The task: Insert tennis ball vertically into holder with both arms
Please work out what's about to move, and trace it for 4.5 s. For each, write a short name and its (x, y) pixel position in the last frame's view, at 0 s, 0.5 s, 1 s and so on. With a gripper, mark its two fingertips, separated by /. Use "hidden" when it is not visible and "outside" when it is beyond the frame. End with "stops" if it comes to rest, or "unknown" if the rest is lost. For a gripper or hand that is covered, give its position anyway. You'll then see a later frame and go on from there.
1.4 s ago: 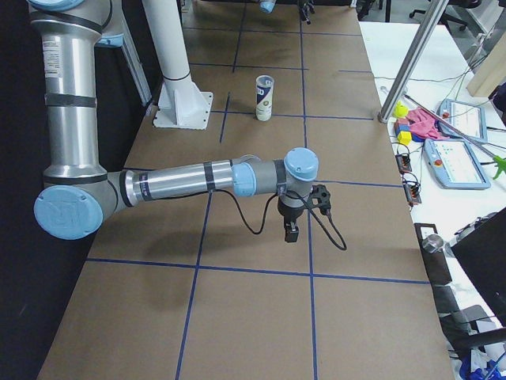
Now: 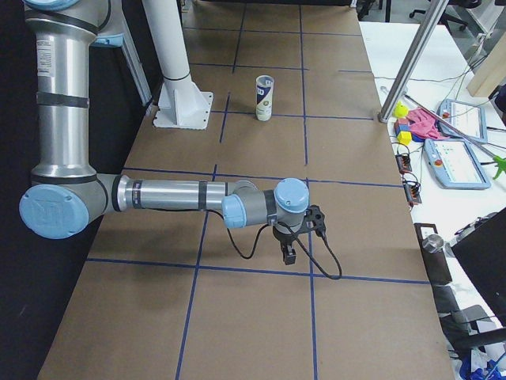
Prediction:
robot's left gripper: outside outside outside/(274, 0) stops
robot's right gripper: (280, 233)/(286, 259) (280, 236)/(286, 262) (278, 238)/(284, 263) (276, 238)/(281, 264) (277, 234)/(284, 260) (281, 231)/(288, 257) (277, 235)/(284, 262) stops

